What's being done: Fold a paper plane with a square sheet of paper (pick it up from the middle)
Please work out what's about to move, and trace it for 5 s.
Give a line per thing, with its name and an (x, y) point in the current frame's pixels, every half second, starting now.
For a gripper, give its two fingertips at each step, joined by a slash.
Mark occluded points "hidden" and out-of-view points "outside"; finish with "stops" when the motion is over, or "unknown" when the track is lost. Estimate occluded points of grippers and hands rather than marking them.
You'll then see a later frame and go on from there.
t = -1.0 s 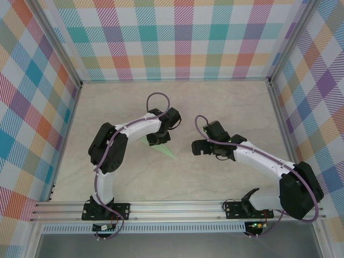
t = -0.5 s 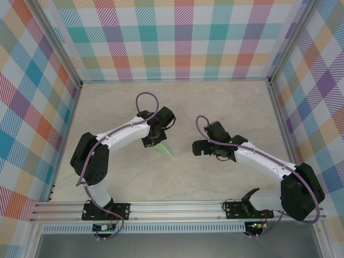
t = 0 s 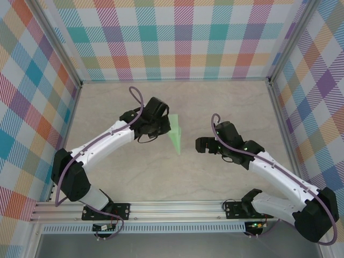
green paper plane: (174, 131) (188, 142) (187, 148) (187, 149) (187, 150) (187, 150) (188, 150) (187, 150) (182, 138) (180, 132) (179, 129)
robot's left gripper: (166, 128)/(166, 128) (182, 140)/(182, 140) (179, 147)/(179, 147) (179, 148)/(179, 148) (179, 148)/(179, 148) (179, 148)/(179, 148) (167, 147)/(174, 145) (148, 148)/(161, 142) (136, 151)/(153, 143) (126, 150)/(144, 143) (127, 154)/(145, 147)
robot's right gripper: (199, 143)/(217, 142) (192, 146)/(207, 150) (188, 153)/(197, 156) (182, 155)/(190, 156) (181, 155)/(190, 156) (181, 157)/(190, 158) (186, 157)/(189, 157) (185, 157)/(188, 157) (182, 144)/(183, 144) (178, 129)/(179, 129) (177, 132)/(180, 131)

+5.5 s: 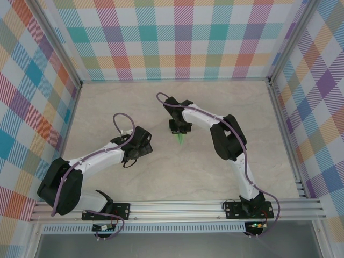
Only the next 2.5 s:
robot's left gripper: (127, 154)/(145, 147) (126, 150)/(145, 144) (108, 133)/(127, 126) (94, 139)/(113, 131) (107, 130)/(125, 127) (109, 129)/(127, 127)
robot's right gripper: (177, 133)/(180, 133) (173, 120)/(184, 120) (211, 112)/(231, 115) (241, 133)/(260, 140) (232, 127)/(251, 130) (229, 124)/(247, 125)

